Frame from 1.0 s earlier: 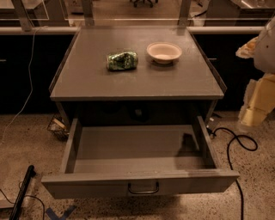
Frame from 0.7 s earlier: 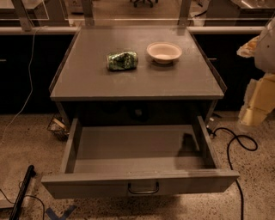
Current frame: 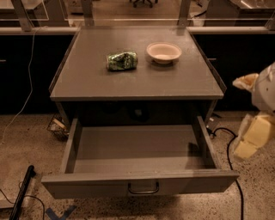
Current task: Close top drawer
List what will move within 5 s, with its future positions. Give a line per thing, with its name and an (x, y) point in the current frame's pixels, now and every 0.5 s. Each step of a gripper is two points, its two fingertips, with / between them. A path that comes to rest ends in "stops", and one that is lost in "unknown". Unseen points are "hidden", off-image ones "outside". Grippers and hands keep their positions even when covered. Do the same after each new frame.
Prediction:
gray top drawer with metal handle: (139, 156) (139, 156) (139, 156) (139, 156) (139, 156) (139, 156) (139, 156) (139, 156) (139, 156) (139, 151) (139, 145)
white gripper with tan padded fingers: (233, 83)/(236, 158) (219, 119)/(219, 160) (206, 153)/(206, 159) (205, 158)/(206, 163) (205, 163)/(206, 168) (198, 183)/(198, 187) (188, 190)/(189, 194) (181, 191)/(182, 195) (182, 190)/(183, 195) (181, 177)/(181, 194) (180, 164)/(178, 192)

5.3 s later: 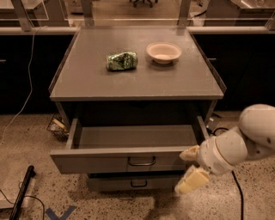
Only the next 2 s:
gray top drawer with metal handle: (139, 141) (138, 137) (138, 134) (138, 133) (138, 131)
white gripper with tan padded fingers: (180, 156)/(177, 192) (173, 150)/(174, 162) (170, 147)/(172, 151) (170, 145)/(172, 156) (172, 140)/(173, 171)

